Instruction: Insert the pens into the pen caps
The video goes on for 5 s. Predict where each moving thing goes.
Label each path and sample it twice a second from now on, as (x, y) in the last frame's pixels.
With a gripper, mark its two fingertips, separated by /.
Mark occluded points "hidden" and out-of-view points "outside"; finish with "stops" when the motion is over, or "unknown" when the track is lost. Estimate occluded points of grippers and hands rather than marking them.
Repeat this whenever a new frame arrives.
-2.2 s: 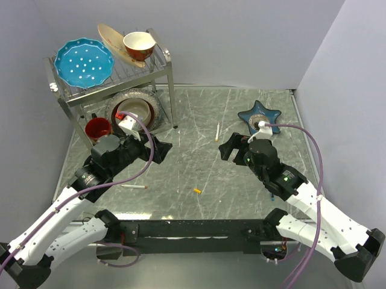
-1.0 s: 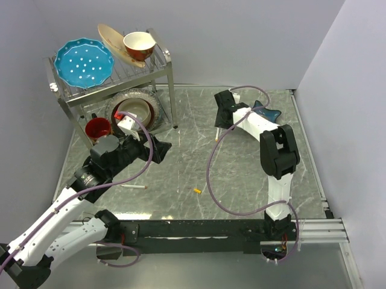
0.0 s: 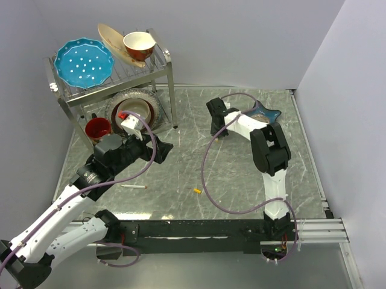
white pen with yellow tip: (218, 132) (213, 158) (205, 159) (200, 161) (201, 164) (204, 167) (218, 165) (235, 164) (248, 164) (253, 164) (254, 165)
robot's left gripper: (153, 137)/(172, 144) (162, 142)/(177, 145) (182, 152)/(194, 153) (198, 155)/(202, 155) (207, 157)/(207, 157) (207, 162)/(208, 163) (193, 143)/(203, 154) (198, 162)/(201, 174) (203, 180)/(202, 189) (201, 186)/(200, 193) (200, 187)/(199, 192)
robot's right gripper: (217, 136)/(218, 136) (220, 161)/(222, 161) (203, 164)/(204, 164) (198, 166)/(199, 166) (198, 174)/(203, 172) (199, 173)/(200, 173) (211, 172)/(212, 172) (228, 169)/(229, 169) (240, 168)/(241, 168) (244, 168)/(245, 168) (245, 168)/(246, 168)

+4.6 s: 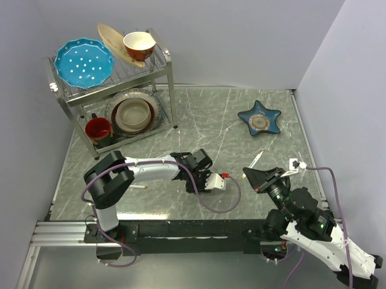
white pen with yellow tip: (253, 164) (254, 165) (255, 165) (228, 171) (205, 177) (197, 181) (197, 179) (197, 178) (197, 176) (199, 175) (200, 172)
robot's left gripper: (200, 187)/(199, 194) (200, 188)/(199, 191) (198, 188)/(198, 188) (204, 156)/(204, 156) (198, 150)/(198, 150) (196, 150)/(196, 150) (195, 151)/(195, 151) (197, 152)/(197, 152) (198, 153)/(198, 153) stops
robot's right gripper: (244, 168)/(245, 168) (245, 169)/(246, 169) (246, 169)/(247, 169) (240, 169)/(241, 169) (200, 185)/(200, 184) (193, 188)/(193, 187) (193, 185)/(194, 184) (193, 185)/(193, 184) (193, 184)/(193, 183) (194, 182)/(195, 181) (197, 178)/(198, 177)

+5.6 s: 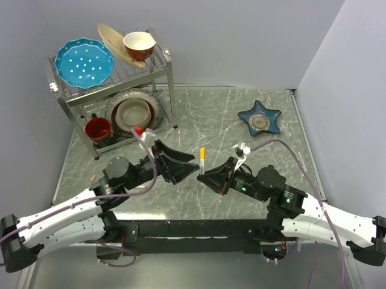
white pen with yellow tip: (202, 167) (198, 176) (196, 178) (195, 178) (191, 177) (187, 174) (193, 171) (196, 173) (200, 174) (202, 175) (201, 178)
yellow pen cap: (202, 153) (197, 162) (194, 163) (192, 164) (185, 164) (180, 161) (188, 158) (191, 162) (195, 163) (198, 164) (196, 166)
robot's left gripper: (194, 157)/(199, 165) (192, 148)/(198, 159) (195, 152)/(200, 161) (198, 162)/(198, 163) (191, 163)/(191, 164) (187, 160)/(187, 161) (200, 155)/(200, 155) (200, 162)/(200, 162) (203, 164)/(203, 164) (207, 164)/(207, 164) (204, 168)/(204, 168)
robot's right gripper: (198, 176)/(199, 175) (194, 186)/(194, 185) (192, 187)/(193, 186) (193, 185)/(193, 184) (190, 184)/(191, 182) (187, 181)/(187, 179) (192, 174)/(193, 172) (195, 176)/(195, 174) (199, 179)/(200, 177) (202, 178)/(203, 176) (200, 183)/(200, 181)

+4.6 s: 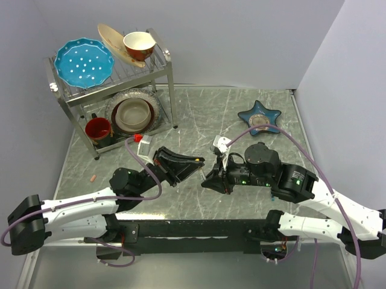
white pen with yellow tip: (203, 176) (201, 178) (200, 179) (199, 177) (203, 167) (199, 172) (198, 174) (206, 172) (218, 168) (221, 167) (221, 167)
yellow pen cap: (198, 164) (197, 166) (195, 167) (194, 165) (201, 153) hidden (197, 163) (203, 161) (216, 159) stops
robot's left gripper: (206, 166)/(206, 166) (204, 168)/(204, 169) (202, 170)/(202, 170) (199, 171)/(199, 172) (205, 150)/(205, 150) (205, 156)/(206, 156) (200, 162)/(200, 161) (194, 163)/(199, 161) (163, 158)/(170, 150) (132, 184)/(136, 171) (126, 186)/(128, 175)
robot's right gripper: (202, 180)/(203, 179) (199, 183)/(200, 181) (197, 184)/(198, 182) (196, 187)/(196, 185) (201, 166)/(204, 160) (215, 172)/(226, 166) (217, 170)/(229, 167) (221, 170)/(233, 167) (219, 170)/(231, 166) (214, 171)/(226, 167) (212, 170)/(224, 166)

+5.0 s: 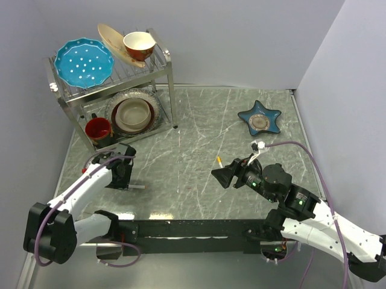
white pen with peach tip: (134, 187) (134, 187) (137, 185) (155, 170) (173, 173) (177, 175) (180, 174) (190, 168) (201, 167) stops
robot's left gripper: (126, 186)/(128, 175) (127, 190)/(128, 184) (127, 187)/(127, 187) (151, 164)/(151, 164) (175, 165)/(175, 165) (176, 167)/(176, 167) (177, 165)/(177, 165) (163, 152)/(171, 147) (112, 167)/(117, 151) (95, 186)/(94, 172) (81, 181)/(81, 181)
robot's right gripper: (212, 170)/(224, 166) (213, 169)/(225, 166) (211, 172)/(222, 168) (194, 182)/(205, 176) (180, 183)/(190, 178) (175, 177)/(180, 175) (175, 178)/(175, 177) (185, 173)/(185, 173) (199, 171)/(200, 171) stops

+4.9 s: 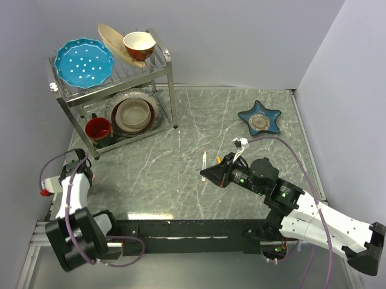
white pen with peach tip: (204, 167) (206, 166) (210, 165) (217, 166) (224, 169) (219, 172) (218, 173) (222, 171) (224, 166) (225, 166) (229, 166)
robot's left gripper: (82, 182)/(82, 182) (87, 178)/(87, 178) (98, 176)/(98, 176) (109, 178)/(109, 174) (91, 185)/(92, 172) (93, 187)/(95, 171) (94, 187)/(96, 172) (96, 185)/(93, 170) (95, 188)/(91, 174) (93, 186)/(91, 178) (97, 182)/(97, 182)
robot's right gripper: (202, 171)/(202, 171) (203, 170)/(204, 170) (206, 169)/(207, 169) (215, 169)/(215, 169) (220, 172)/(220, 172) (214, 176)/(215, 176) (213, 176)/(214, 176) (219, 175)/(219, 174) (220, 170)/(221, 170) (221, 170)/(222, 170) (225, 170)/(226, 170)

